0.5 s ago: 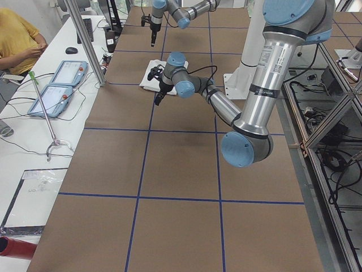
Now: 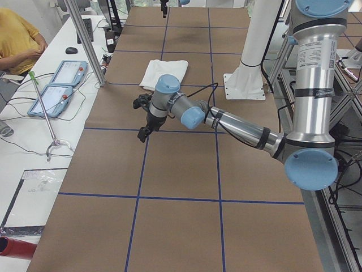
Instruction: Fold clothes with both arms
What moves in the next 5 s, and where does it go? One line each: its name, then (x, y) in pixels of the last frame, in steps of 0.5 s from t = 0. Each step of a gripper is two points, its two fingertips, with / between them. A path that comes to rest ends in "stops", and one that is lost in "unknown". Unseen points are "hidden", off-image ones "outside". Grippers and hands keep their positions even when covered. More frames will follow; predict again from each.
robot's left gripper: (143, 140)/(156, 130) (151, 190)/(162, 174) (157, 201)/(166, 183) (162, 203)/(169, 183) (166, 205)/(172, 185) (169, 204)/(175, 183) (170, 201)/(175, 181) stops
robot's right gripper: (165, 19)/(163, 13) (184, 8)/(182, 2) (187, 7)/(186, 2) (190, 2)/outside stops

